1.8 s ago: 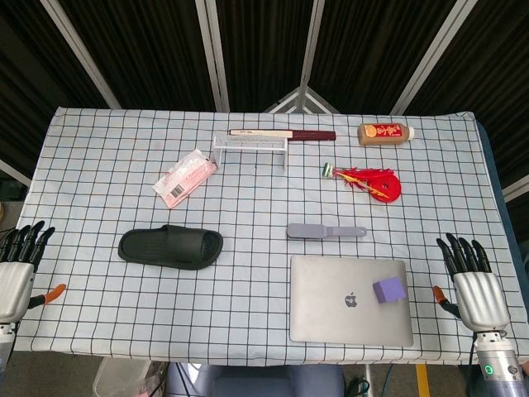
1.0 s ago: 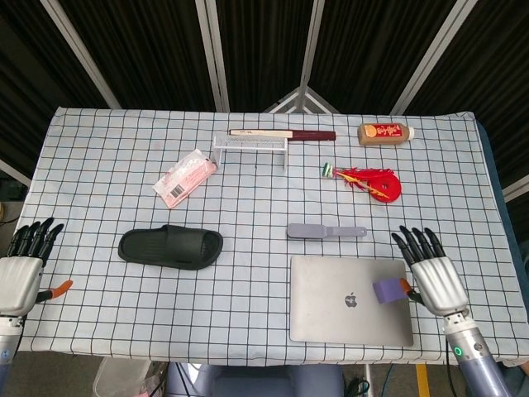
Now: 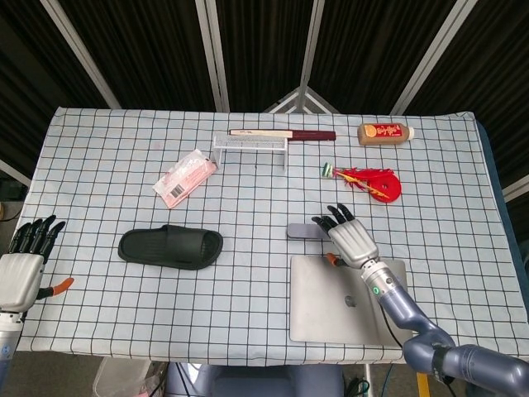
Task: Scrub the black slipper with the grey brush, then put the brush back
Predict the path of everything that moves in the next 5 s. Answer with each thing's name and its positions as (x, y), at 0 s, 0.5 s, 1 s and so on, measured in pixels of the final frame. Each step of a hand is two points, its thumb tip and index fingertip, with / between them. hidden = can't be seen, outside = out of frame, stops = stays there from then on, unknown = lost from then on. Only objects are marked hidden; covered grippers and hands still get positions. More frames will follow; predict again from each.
grey brush: (326, 232) (326, 232) (326, 233) (326, 234) (329, 235) (324, 240) (315, 244) (289, 245) (267, 245) (251, 242) (247, 244)
left robot hand: (74, 279)/(65, 222) (74, 278)/(66, 221) (74, 278)/(66, 222) (74, 279)/(67, 222) (74, 280)/(68, 223) (87, 279)/(88, 224) (102, 273)/(110, 224) (101, 267)/(114, 227) (106, 271)/(121, 233) (115, 269)/(130, 233) (122, 268)/(138, 232)
right robot hand: (326, 255)/(312, 218) (322, 249)/(307, 218) (319, 247)/(307, 222) (319, 243)/(309, 225) (320, 243)/(313, 226) (315, 248)/(308, 231) (306, 253)/(298, 235) (280, 254)/(272, 236) (259, 253)/(251, 236) (243, 250)/(236, 233) (238, 252)/(230, 235)

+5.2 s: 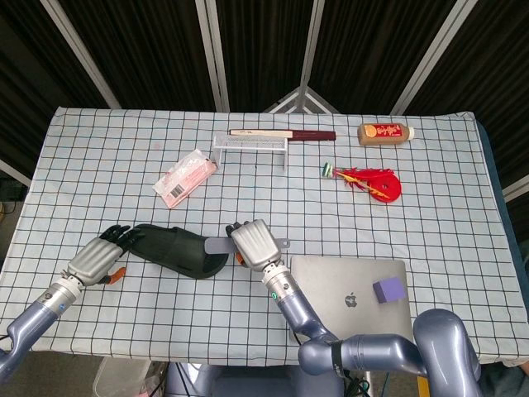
grey brush: (246, 245) (240, 247) (226, 253) (225, 250) (241, 248) (236, 252) (225, 261) (232, 254) (246, 243) (262, 229) (263, 231)
black slipper: (179, 251) (178, 251) (180, 250) (188, 254) (191, 255) (192, 255) (195, 253) (201, 252) (205, 249) stops
left robot hand: (125, 268)/(141, 232) (128, 271)/(140, 241) (131, 270)/(146, 238) (140, 275)/(156, 244) (142, 276)/(159, 245) (143, 277)/(159, 246) (143, 278)/(159, 247) (150, 284)/(168, 251) (151, 286)/(174, 256) (149, 285)/(170, 255) (151, 284)/(171, 253)
right robot hand: (237, 253)/(229, 236) (231, 256)/(222, 238) (217, 263)/(209, 243) (216, 258)/(208, 240) (228, 256)/(221, 238) (225, 262)/(216, 243) (213, 272)/(203, 256) (220, 265)/(209, 249) (232, 256)/(223, 238) (246, 243)/(238, 223) (247, 245)/(240, 224)

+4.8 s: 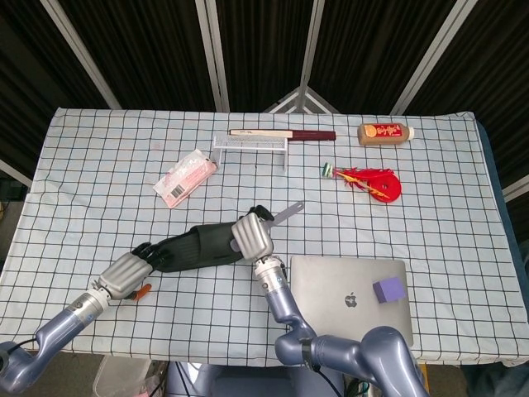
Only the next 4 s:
grey brush: (266, 227) (260, 237) (290, 213) (364, 203) (395, 225) (393, 228) (378, 234) (379, 240) (379, 241)
left robot hand: (150, 285)/(170, 254) (153, 282)/(171, 251) (149, 287)/(169, 237) (122, 291)/(141, 239) (119, 284)/(139, 234) (120, 285)/(140, 234) (118, 287)/(137, 236) (116, 288)/(134, 236) (97, 292)/(106, 237)
right robot hand: (250, 241)/(242, 220) (243, 251)/(236, 231) (274, 227)/(265, 206) (345, 211)/(337, 190) (374, 232)/(368, 211) (374, 239)/(369, 217) (365, 245)/(360, 217) (363, 246)/(360, 212) (372, 246)/(362, 203)

